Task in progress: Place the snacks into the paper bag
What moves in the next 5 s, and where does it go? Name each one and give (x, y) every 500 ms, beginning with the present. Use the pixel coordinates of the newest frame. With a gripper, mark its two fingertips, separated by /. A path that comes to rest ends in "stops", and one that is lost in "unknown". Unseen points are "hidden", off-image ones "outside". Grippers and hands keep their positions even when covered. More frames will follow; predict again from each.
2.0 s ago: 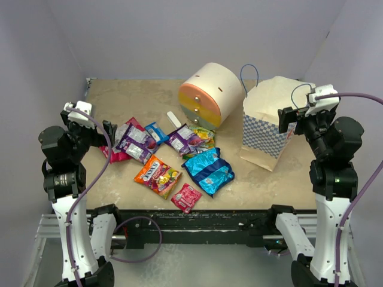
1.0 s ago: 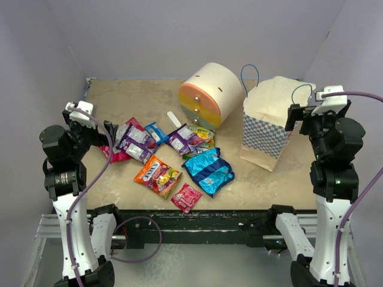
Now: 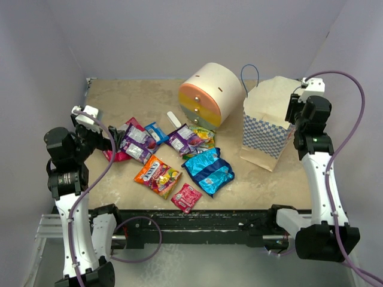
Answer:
large shiny blue snack bag: (209, 171) (209, 171) (209, 171) (209, 171) (209, 171) (209, 171) (209, 171) (211, 172) (212, 172) (204, 160) (203, 147)
robot's left gripper: (101, 121)/(124, 130) (103, 123)/(125, 132) (108, 126)/(129, 136) (117, 135)/(134, 149) (127, 142)/(140, 157) (144, 147)/(153, 164) (180, 155)/(185, 171) (191, 161)/(194, 174) (197, 169)/(197, 171) (194, 153)/(194, 153) (192, 137)/(192, 137)
robot's right gripper: (292, 108)/(304, 109) (294, 108)/(296, 108) (288, 109)/(289, 109) (291, 105)/(291, 105) (286, 111)/(300, 107) (290, 107)/(312, 101) (274, 113)/(294, 102) (269, 119)/(288, 108) (266, 123)/(284, 112) (254, 121)/(268, 108) (220, 135)/(225, 116)

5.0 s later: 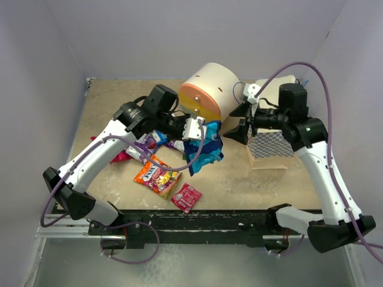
blue checkered paper bag: (272, 123) (272, 123) (272, 123) (272, 123) (272, 123) (272, 123) (272, 123) (272, 123) (272, 123) (270, 122) (287, 128)
large shiny blue snack bag: (203, 146) (197, 152) (193, 151) (211, 130) (243, 104) (273, 98) (276, 105) (273, 111) (269, 116) (269, 124) (277, 136)
robot's left gripper: (193, 137)/(193, 137) (190, 139)/(190, 139) (190, 134)/(190, 134) (180, 111)/(180, 130) (162, 105)/(167, 133) (157, 110)/(162, 138) (156, 113)/(162, 139) (155, 113)/(162, 139) (156, 113)/(162, 139) (156, 115)/(162, 141) (155, 119)/(161, 145)
robot's right gripper: (223, 134)/(228, 115) (206, 141)/(207, 124) (203, 140)/(203, 135) (216, 127)/(216, 127) (257, 97)/(258, 95) (291, 83)/(293, 82) (282, 96)/(283, 95) (274, 101)/(275, 100) (271, 105)/(273, 105) (270, 109)/(271, 109) (274, 105)/(281, 102)

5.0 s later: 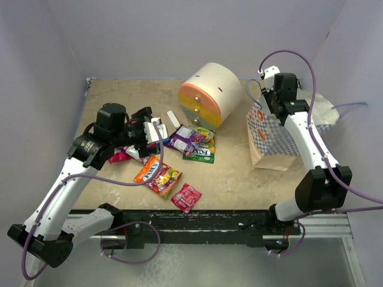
blue checkered paper bag: (287, 128) (275, 132) (265, 136) (260, 138) (258, 139) (258, 139) (258, 139) (258, 139) (258, 139) (261, 137) (270, 131)
large shiny blue snack bag: (277, 136) (271, 137) (265, 138) (261, 143) (259, 145) (259, 145) (259, 145) (259, 145) (259, 145) (259, 145) (268, 140)
robot's left gripper: (155, 120)/(161, 145) (148, 128)/(159, 148) (125, 126)/(142, 137) (123, 127)/(139, 136) (125, 126)/(140, 136) stops
robot's right gripper: (275, 104)/(282, 101) (267, 98)/(282, 91) (252, 113)/(267, 102) (253, 116)/(267, 106) (261, 120)/(276, 111) (268, 133)/(286, 121) (269, 109)/(286, 99) (269, 99)/(284, 84) (264, 107)/(272, 95) (273, 101)/(273, 101) (294, 100)/(294, 100)

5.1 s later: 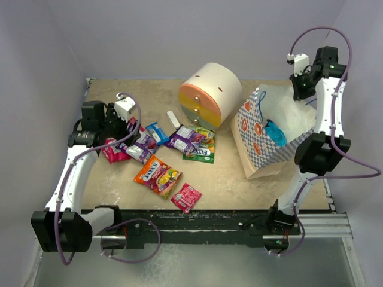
purple snack bag: (138, 144) (138, 144) (138, 144) (138, 145) (139, 145) (141, 142) (151, 133) (157, 127) stops
robot's left gripper: (124, 123)/(140, 135) (123, 128)/(139, 138) (119, 127)/(133, 135) (130, 129)/(137, 134) (135, 133)/(136, 134) (135, 126)/(135, 126) (149, 121)/(149, 121) (152, 114)/(152, 114) stops
robot's right gripper: (295, 99)/(295, 99) (293, 100)/(297, 98) (294, 97)/(306, 92) (294, 90)/(308, 83) (281, 95)/(295, 87) (273, 90)/(286, 80) (231, 93)/(240, 74) (177, 129)/(179, 112) (165, 129)/(166, 119) (163, 129)/(163, 122) (163, 130)/(163, 127)

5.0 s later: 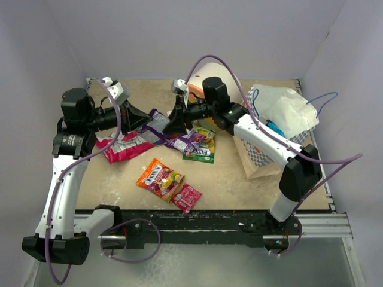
purple snack bag: (157, 128) (176, 119) (237, 80) (288, 87) (284, 112) (275, 121) (274, 127) hidden hidden hidden hidden
robot's left gripper: (152, 116)/(152, 116) (139, 107)/(150, 126) (131, 106)/(146, 126) (131, 106)/(146, 126) (131, 107)/(146, 127) (131, 108)/(146, 128) (131, 108)/(146, 129) (131, 109)/(146, 130) (131, 113)/(145, 131) (144, 122)/(156, 136) (164, 127)/(172, 137)
robot's right gripper: (163, 131)/(163, 126) (171, 124)/(171, 124) (246, 80)/(247, 79) (296, 87)/(297, 86) (285, 115)/(286, 115) (275, 124)/(276, 123) (274, 136)/(274, 135) (269, 144)/(276, 139) (273, 133)/(286, 123) (277, 105)/(295, 98) (278, 97)/(298, 90)

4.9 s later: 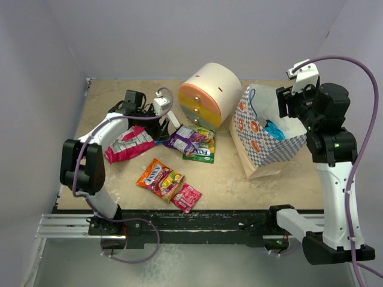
purple snack bag: (185, 140) (185, 140) (186, 141) (187, 140) (187, 128) (190, 121) (189, 124) (186, 124) (187, 122) (197, 115) (251, 94)
blue M&M's packet: (157, 132) (157, 132) (158, 134) (160, 136) (172, 142) (183, 150) stops
robot's left gripper: (162, 128)/(170, 138) (172, 130)/(179, 136) (177, 136)/(182, 139) (181, 138)/(181, 138) (180, 126)/(180, 126) (181, 116)/(181, 116) (178, 119)/(178, 119) (177, 117)/(177, 117) (179, 113)/(179, 114) (168, 102)/(173, 118) (158, 95)/(166, 114)
robot's right gripper: (280, 97)/(299, 90) (275, 99)/(295, 91) (275, 102)/(295, 93) (274, 108)/(295, 98) (264, 109)/(282, 94) (229, 108)/(239, 90) (195, 121)/(199, 104) (186, 125)/(186, 114) (185, 122)/(185, 119) (195, 115)/(195, 111) (250, 91)/(253, 87)

